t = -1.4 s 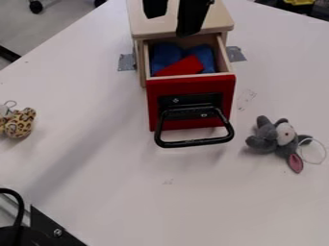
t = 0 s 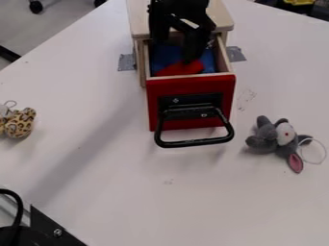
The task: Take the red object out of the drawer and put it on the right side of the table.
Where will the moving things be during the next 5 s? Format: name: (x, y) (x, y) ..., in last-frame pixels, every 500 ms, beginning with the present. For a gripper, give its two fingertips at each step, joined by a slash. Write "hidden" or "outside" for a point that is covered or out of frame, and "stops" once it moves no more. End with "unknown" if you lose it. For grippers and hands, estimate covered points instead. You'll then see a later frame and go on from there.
red block: (179, 69) (179, 69) (179, 69) (179, 69) (179, 69) (179, 69) (178, 70) (177, 70) (177, 58) (171, 29) (138, 3)
black robot gripper: (160, 42)/(190, 62) (159, 54)/(189, 71) (170, 57)/(203, 74) (174, 56)/(207, 75) (170, 60)/(203, 78) (166, 63)/(199, 81) (166, 63)/(194, 79) (167, 65)/(190, 78) (169, 50)/(190, 64) (163, 17)/(183, 32) (127, 0)/(147, 2)

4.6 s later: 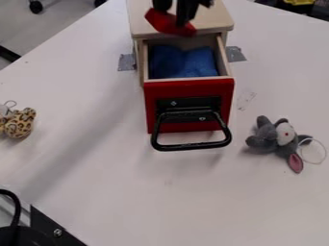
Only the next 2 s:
red block: (170, 24) (129, 5) (87, 15) (80, 63) (75, 89)
black robot gripper: (161, 11)/(182, 25) (119, 0)/(139, 4) (77, 3)/(99, 16) (73, 52)/(92, 65) (67, 78)/(87, 91)

